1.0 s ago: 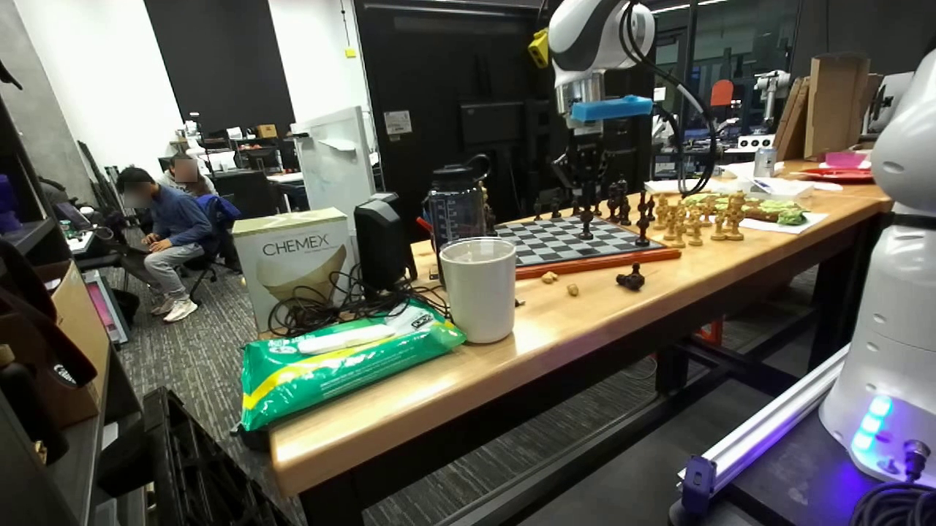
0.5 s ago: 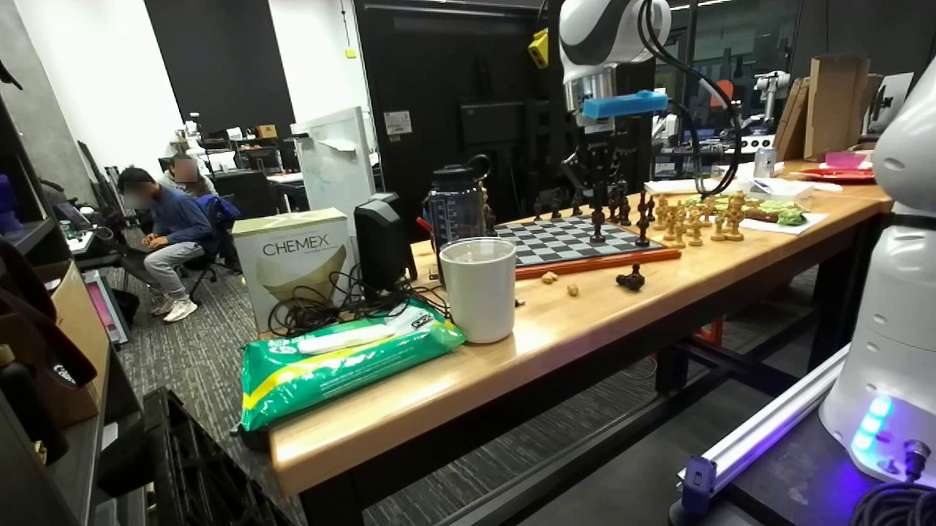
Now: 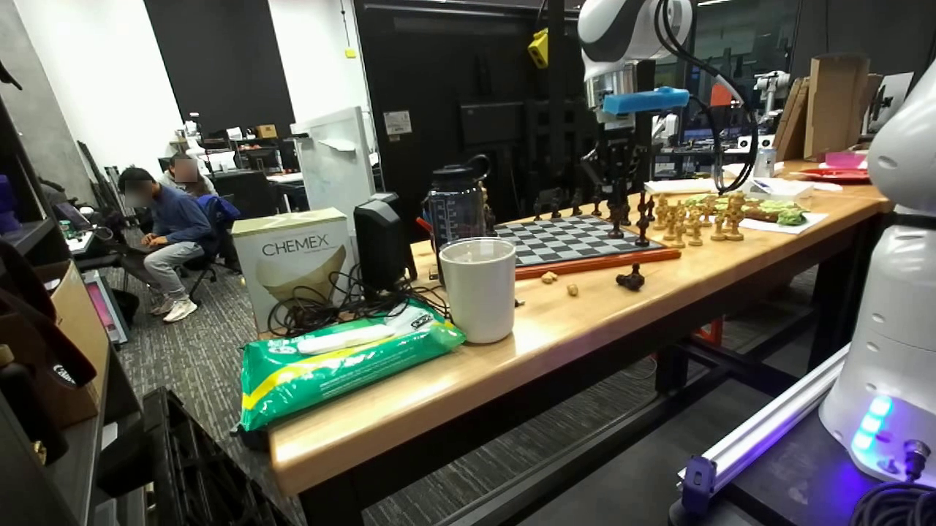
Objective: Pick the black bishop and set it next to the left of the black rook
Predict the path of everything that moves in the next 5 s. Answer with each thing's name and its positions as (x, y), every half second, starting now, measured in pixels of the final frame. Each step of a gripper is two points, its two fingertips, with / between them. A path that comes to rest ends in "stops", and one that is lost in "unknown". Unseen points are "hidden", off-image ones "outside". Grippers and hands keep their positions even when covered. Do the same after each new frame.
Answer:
black robot gripper: (613, 200)/(620, 203) (619, 203)/(627, 206) (626, 206)/(633, 209) (623, 210)/(631, 213) (621, 212)/(630, 215) (616, 209)/(633, 214) (609, 197)/(642, 205) (615, 173)/(648, 180) (629, 145)/(664, 150) (637, 149)/(674, 155) (634, 150)/(670, 156)

